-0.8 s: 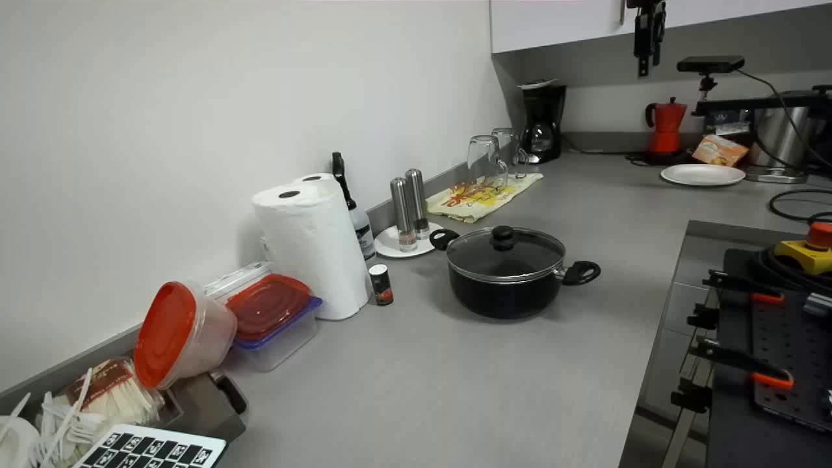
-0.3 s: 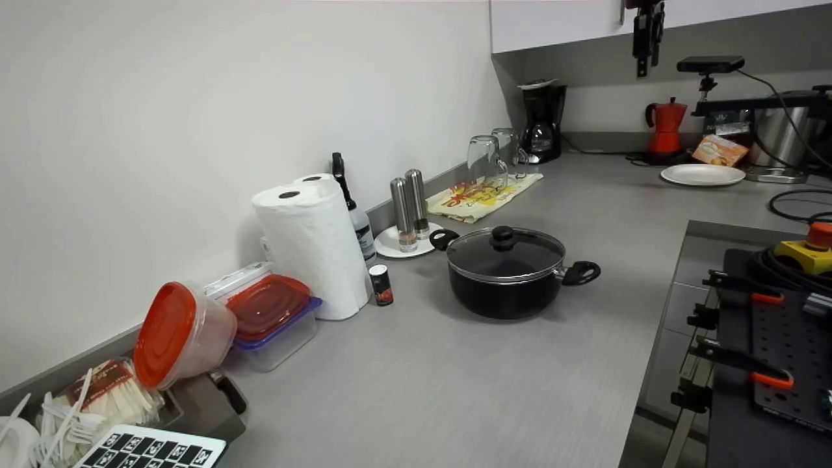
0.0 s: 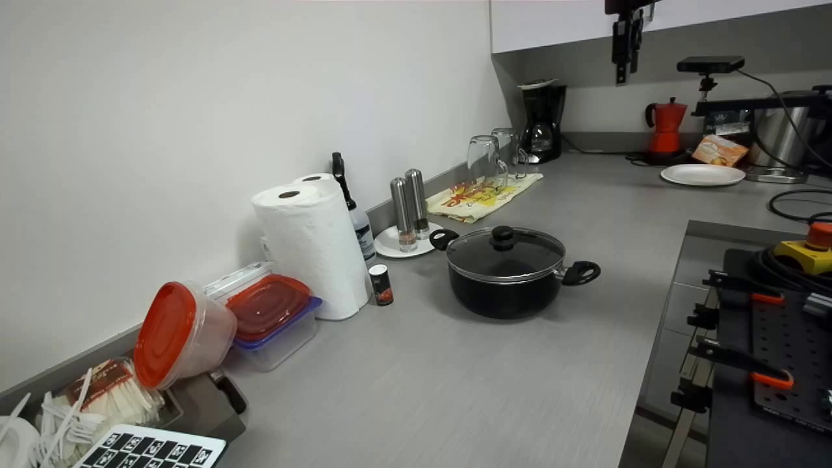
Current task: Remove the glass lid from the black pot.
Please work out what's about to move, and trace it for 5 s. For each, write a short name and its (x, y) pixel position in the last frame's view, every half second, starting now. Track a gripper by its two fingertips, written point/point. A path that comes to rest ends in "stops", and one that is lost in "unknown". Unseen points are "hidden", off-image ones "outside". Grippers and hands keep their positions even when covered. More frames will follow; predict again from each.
gripper: (631, 72)/(623, 85) (564, 92)/(550, 101) (535, 121)/(513, 128) (525, 149)/(499, 156) (514, 169)/(485, 178) (519, 191)/(490, 203) (523, 204)/(493, 217) (519, 212)/(485, 224) (519, 221)/(486, 233) (510, 229)/(492, 236) (509, 225)/(492, 232)

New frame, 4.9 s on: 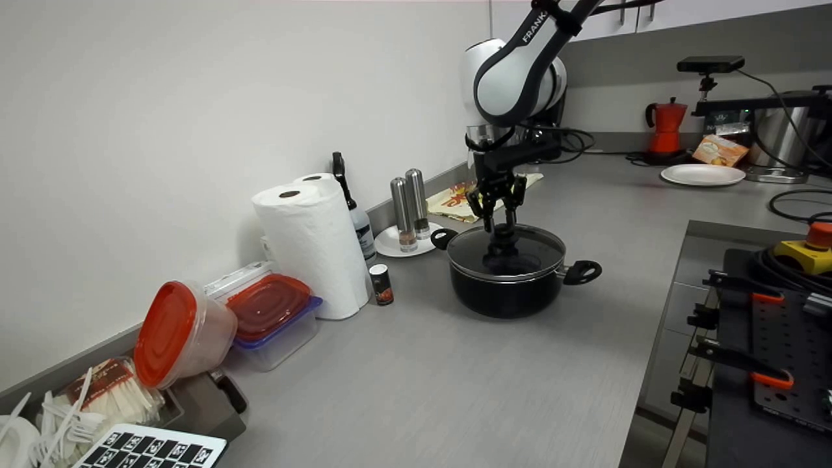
glass lid with black knob: (506, 250) (495, 241) (487, 238) (491, 276) (492, 313) (480, 338) (467, 364) (465, 382) (470, 399) (479, 417) (482, 428)
gripper: (509, 227)/(492, 234) (499, 202)/(483, 209) (487, 207)/(471, 216) (489, 239)/(476, 253) (477, 272)/(469, 294) (463, 297)/(452, 319) (460, 326)/(444, 345) (465, 345)/(444, 363) (467, 357)/(444, 374) (482, 382)/(460, 401) (484, 385)/(459, 406)

